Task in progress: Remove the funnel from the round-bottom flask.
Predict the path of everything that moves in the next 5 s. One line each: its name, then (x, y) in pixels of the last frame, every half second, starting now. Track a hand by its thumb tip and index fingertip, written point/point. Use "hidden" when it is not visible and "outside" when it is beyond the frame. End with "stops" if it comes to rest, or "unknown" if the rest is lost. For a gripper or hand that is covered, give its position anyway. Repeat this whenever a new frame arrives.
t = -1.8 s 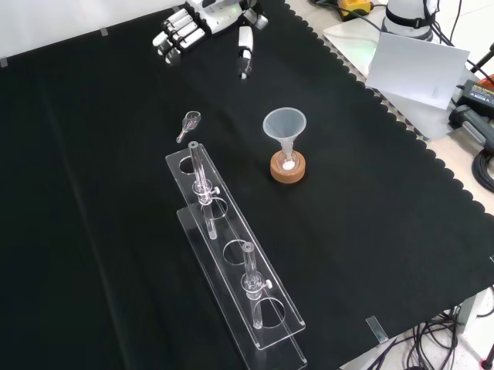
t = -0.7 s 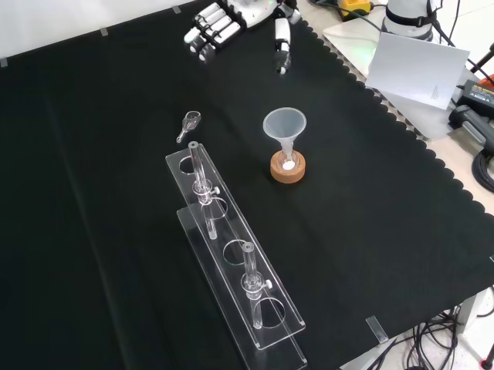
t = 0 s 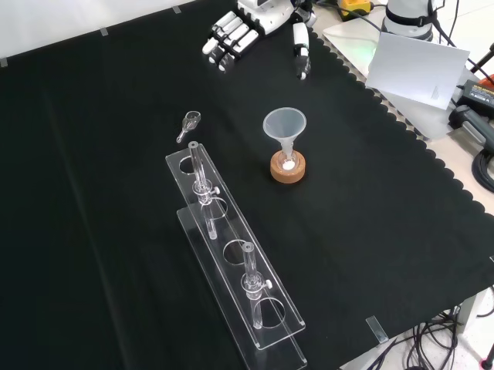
five-fingered robot hand: (303, 76)/(225, 69) (312, 88)/(234, 85) (322, 99)/(244, 101) (328, 110)/(251, 115) (329, 120)/(253, 127) (332, 128)/(259, 138) (325, 130)/(252, 139) (320, 125)/(246, 133) (324, 123)/(250, 132) (331, 124)/(258, 135) (331, 126)/(259, 138)

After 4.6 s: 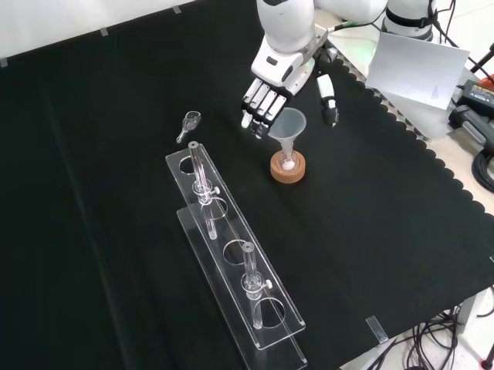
five-fingered robot hand: (333, 124)/(259, 136) (331, 127)/(259, 139) (329, 130)/(258, 143) (324, 130)/(253, 142) (315, 125)/(245, 136) (322, 126)/(253, 139) (326, 128)/(258, 141) (322, 128)/(256, 141) (322, 129)/(257, 142) (320, 129)/(257, 141) (318, 129)/(259, 138)

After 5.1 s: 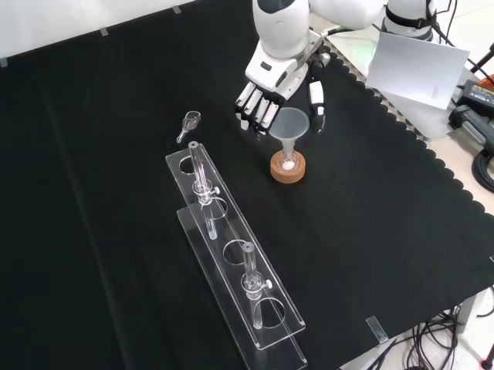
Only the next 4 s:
translucent plastic funnel: (288, 131) (288, 131) (284, 129) (285, 126) (286, 122) (287, 119) (288, 113) (288, 106) (286, 96)
five-fingered robot hand: (318, 129)/(260, 138) (317, 132)/(259, 139) (313, 128)/(255, 133) (315, 125)/(257, 130) (316, 121)/(258, 127) (317, 118)/(259, 124) (318, 113)/(259, 119) (318, 106)/(258, 113) (318, 96)/(255, 103)

